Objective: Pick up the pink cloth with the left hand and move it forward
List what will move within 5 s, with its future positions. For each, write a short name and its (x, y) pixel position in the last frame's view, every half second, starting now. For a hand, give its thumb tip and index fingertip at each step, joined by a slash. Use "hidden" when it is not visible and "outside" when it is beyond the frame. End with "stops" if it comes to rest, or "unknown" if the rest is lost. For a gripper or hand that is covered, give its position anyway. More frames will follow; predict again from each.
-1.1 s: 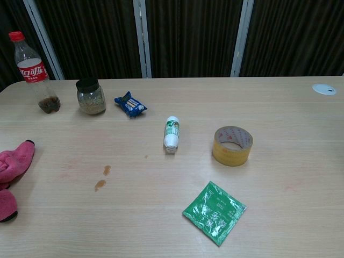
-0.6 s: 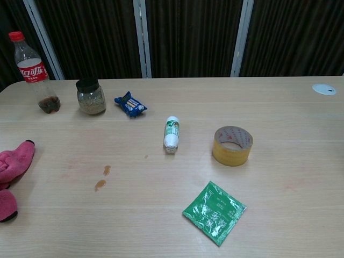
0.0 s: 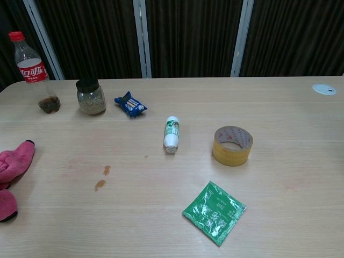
pink cloth with black trim: (8, 178) (8, 178) (6, 184) (4, 193) (50, 158) (106, 167) (117, 184) (86, 175) (46, 160) (36, 131) (51, 127)
left silver robot hand: outside outside outside (0, 198)/(3, 176) (47, 155)/(57, 136) (105, 165)/(114, 147) (115, 187)/(125, 170) (80, 179)/(91, 162) (38, 159)/(49, 143) (26, 125)/(37, 110) (40, 110)/(56, 82)

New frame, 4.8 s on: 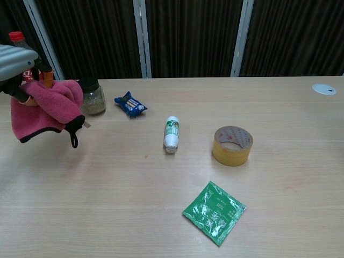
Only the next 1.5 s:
pink cloth with black trim: (47, 109) (56, 154) stops
left silver robot hand: (38, 103)/(49, 88) (44, 120)/(67, 74) (0, 105)/(10, 59) outside

